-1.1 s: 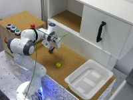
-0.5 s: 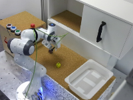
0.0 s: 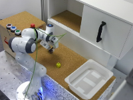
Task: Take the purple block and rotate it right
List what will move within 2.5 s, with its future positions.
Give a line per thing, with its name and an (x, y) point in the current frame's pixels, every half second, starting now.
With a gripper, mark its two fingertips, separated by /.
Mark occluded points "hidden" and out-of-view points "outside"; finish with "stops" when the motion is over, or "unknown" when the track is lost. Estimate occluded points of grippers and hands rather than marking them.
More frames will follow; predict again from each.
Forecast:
dark purple block: (51, 51) (51, 52) (51, 52) (51, 52) (51, 50) (51, 48)
gripper: (54, 48)/(49, 45) (54, 50)/(49, 47) (54, 50)/(51, 48) (53, 50)/(51, 48) (54, 47)/(52, 46) (54, 46)/(52, 45)

